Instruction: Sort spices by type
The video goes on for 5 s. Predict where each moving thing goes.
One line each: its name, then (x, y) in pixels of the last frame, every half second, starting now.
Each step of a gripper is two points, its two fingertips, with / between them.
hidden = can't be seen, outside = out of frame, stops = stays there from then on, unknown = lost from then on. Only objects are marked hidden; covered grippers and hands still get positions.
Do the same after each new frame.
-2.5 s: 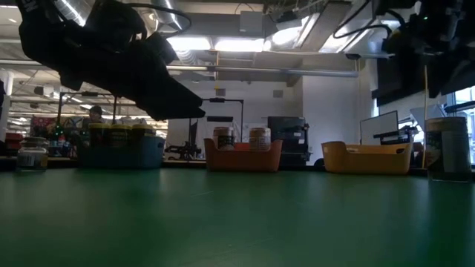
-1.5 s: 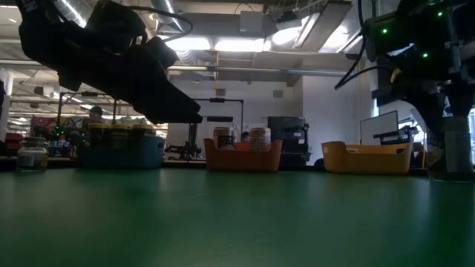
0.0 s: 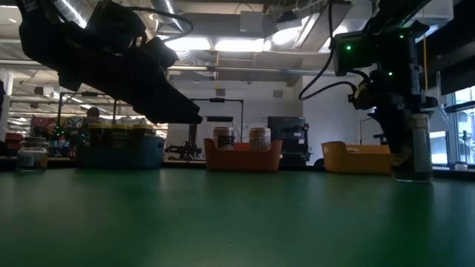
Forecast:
tall spice jar: (411, 148) (354, 127) (288, 108) (261, 108) (257, 123) (253, 139) (245, 145) (241, 140) (245, 135) (247, 141) (247, 144)
robot's right gripper: (393, 152)/(409, 150) (335, 125)/(350, 128) (275, 100)/(286, 106) (251, 106)/(260, 102) (243, 129)/(251, 124) (243, 148)/(251, 142) (232, 143)/(242, 140) (227, 136)/(237, 133) (239, 111)/(249, 109) (241, 134)/(251, 130) (237, 139)/(248, 134)

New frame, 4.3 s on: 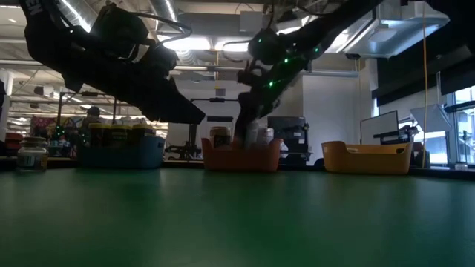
small glass jar of brown spice: hidden hidden hidden hidden hidden hidden hidden hidden (454, 163) (416, 163) (416, 163)
robot's right gripper: (237, 127)/(247, 123) (237, 134)/(247, 130) (247, 132)/(258, 125) (305, 83)/(311, 83) (414, 106)/(407, 101) outside outside outside (460, 149)/(445, 145) (425, 159)/(411, 151) (423, 148)/(398, 138)

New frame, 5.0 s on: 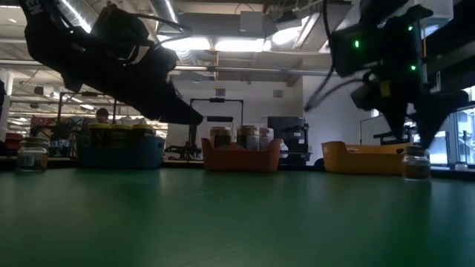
small glass jar of brown spice: (416, 163) (416, 163) (417, 163) (418, 163) (417, 163) (410, 163) (404, 163) (398, 162) stops
robot's right gripper: (423, 148)/(398, 138) (423, 163)/(401, 151) (426, 172)/(404, 160) (415, 170)/(402, 162) (404, 158)/(396, 152) (384, 144)/(381, 141) (406, 139)/(402, 135) (405, 162)/(400, 156) (404, 167)/(399, 161) (393, 169)/(387, 160) (394, 173)/(389, 167)

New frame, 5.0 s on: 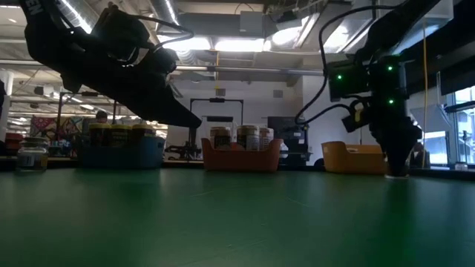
small glass jar of brown spice: (397, 162) (387, 148) (372, 149) (357, 150) (351, 156) stops
robot's left gripper: (199, 125)/(200, 123) (200, 124)/(201, 121) (200, 123)/(202, 121) (200, 123)/(202, 121) (200, 123)/(202, 121) (200, 123)/(202, 121) (208, 115)/(211, 113) (125, 116)/(126, 119) (99, 121)/(99, 125) (100, 121)/(101, 125) (79, 117)/(75, 123)
robot's right gripper: (394, 173)/(389, 167) (383, 154)/(380, 150) (354, 128)/(359, 124) (340, 144)/(350, 142) (340, 152)/(351, 150) (344, 136)/(356, 132) (317, 87)/(327, 89) (297, 93)/(306, 97) (292, 100)/(300, 103) (288, 110)/(296, 112) (286, 108)/(293, 111)

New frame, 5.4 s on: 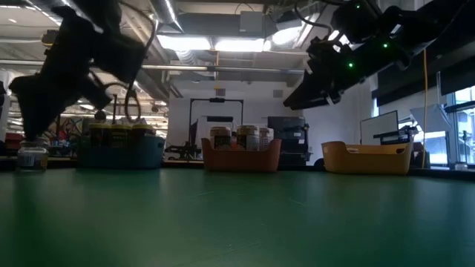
small glass jar with barcode label: (33, 154) (33, 154) (30, 155) (48, 155) (76, 154) (123, 151) (178, 155) (194, 158) (198, 159) stops
robot's left gripper: (41, 131)/(30, 139) (36, 146)/(27, 154) (27, 154)/(19, 160) (43, 156)/(34, 161) (64, 158)/(57, 163) (126, 153)/(124, 154) (180, 155)/(178, 157) (199, 157)/(198, 160) (164, 141)/(157, 140) (151, 163)/(150, 161) (171, 148)/(170, 145)
robot's right gripper: (284, 104)/(291, 108) (280, 98)/(287, 103) (280, 98)/(287, 103) (281, 99)/(287, 102) (281, 100)/(287, 104) (280, 99)/(286, 103) (284, 105)/(289, 109) (286, 110)/(290, 113) (285, 108)/(290, 112) (255, 90)/(262, 101) (205, 93)/(214, 101)

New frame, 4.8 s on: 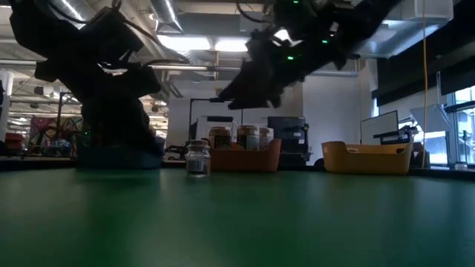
small glass jar with barcode label: (198, 159) (198, 159) (198, 159) (198, 159) (199, 158) (202, 145) (257, 112) (316, 118) (365, 134) (377, 150) (379, 156)
robot's left gripper: (163, 156)/(160, 156) (171, 152)/(171, 151) (172, 157)/(171, 158) (173, 156)/(172, 157) (174, 155)/(174, 156) (174, 155)/(173, 156) (175, 153)/(174, 155) (161, 164)/(162, 170) (163, 163)/(164, 167) stops
robot's right gripper: (220, 97)/(229, 106) (199, 109)/(208, 115) (190, 132)/(202, 137) (190, 142)/(201, 145) (190, 155)/(202, 156) (192, 146)/(200, 147) (244, 110)/(251, 111) (314, 116)/(323, 112) (355, 138)/(366, 134) (369, 154)/(382, 151) (369, 157)/(386, 153)

